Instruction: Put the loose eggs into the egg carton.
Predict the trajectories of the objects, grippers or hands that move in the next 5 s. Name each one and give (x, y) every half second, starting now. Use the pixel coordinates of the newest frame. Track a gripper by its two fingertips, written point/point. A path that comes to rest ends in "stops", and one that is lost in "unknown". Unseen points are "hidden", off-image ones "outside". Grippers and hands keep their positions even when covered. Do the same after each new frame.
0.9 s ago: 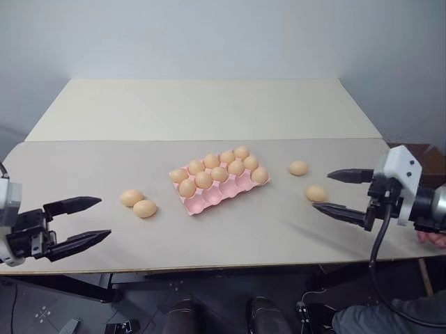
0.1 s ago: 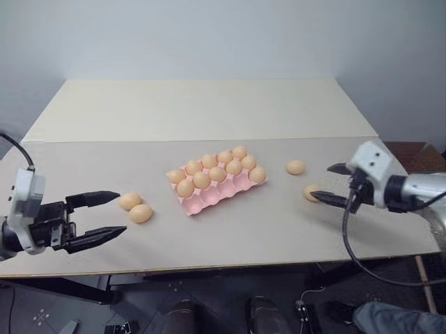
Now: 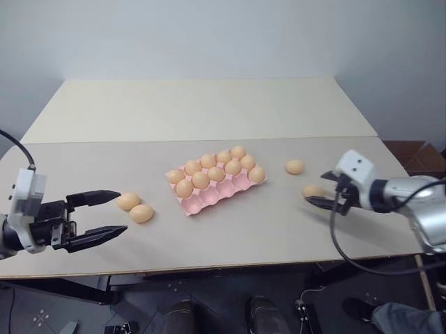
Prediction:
brown egg: (313, 193) (314, 192) (251, 167) (240, 180) (239, 180) (240, 180) (240, 180) (238, 180) hidden (242, 180) (241, 180)
brown egg: (295, 167) (295, 167) hidden hidden (293, 167) (294, 167) (293, 166) (253, 166) (226, 179) (225, 187) (225, 187)
left gripper: (121, 194)/(128, 227) (121, 196)/(128, 229) (128, 187)/(133, 221) (130, 188)/(135, 221) (123, 190)/(128, 222) (126, 185)/(131, 218) (123, 188)/(128, 220) (114, 189)/(120, 222) (110, 189)/(117, 222) (102, 191)/(112, 220) (106, 195)/(120, 221)
right gripper: (320, 176)/(305, 198) (313, 184)/(304, 194) (249, 159)/(240, 171) (248, 162)/(231, 176) (319, 181)/(300, 203) (313, 163)/(294, 181) (295, 161)/(285, 172) (254, 159)/(244, 172) (231, 170)/(217, 183) (266, 174)/(250, 193) (307, 173)/(291, 197)

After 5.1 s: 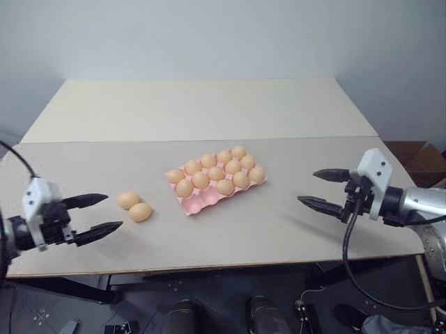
brown egg: (140, 212) (141, 212) (144, 208) (173, 198) (213, 192) stops
brown egg: (129, 200) (131, 200) (130, 196) hidden hidden hidden (135, 194) (133, 195) (137, 191) (168, 183) (193, 200)
left gripper: (109, 196)/(123, 222) (139, 198)/(151, 222) (141, 203)/(149, 214) (170, 190)/(179, 206) (210, 180)/(217, 200) (155, 187)/(168, 210) (101, 194)/(119, 221) (113, 179)/(133, 199) (138, 183)/(151, 195) (174, 174)/(185, 190) (204, 183)/(213, 208)
right gripper: (312, 174)/(297, 198) (311, 168)/(295, 193) (315, 164)/(298, 189) (322, 163)/(302, 187) (328, 161)/(306, 185) (321, 161)/(301, 185) (314, 161)/(296, 185) (313, 158)/(296, 182) (319, 153)/(299, 177) stops

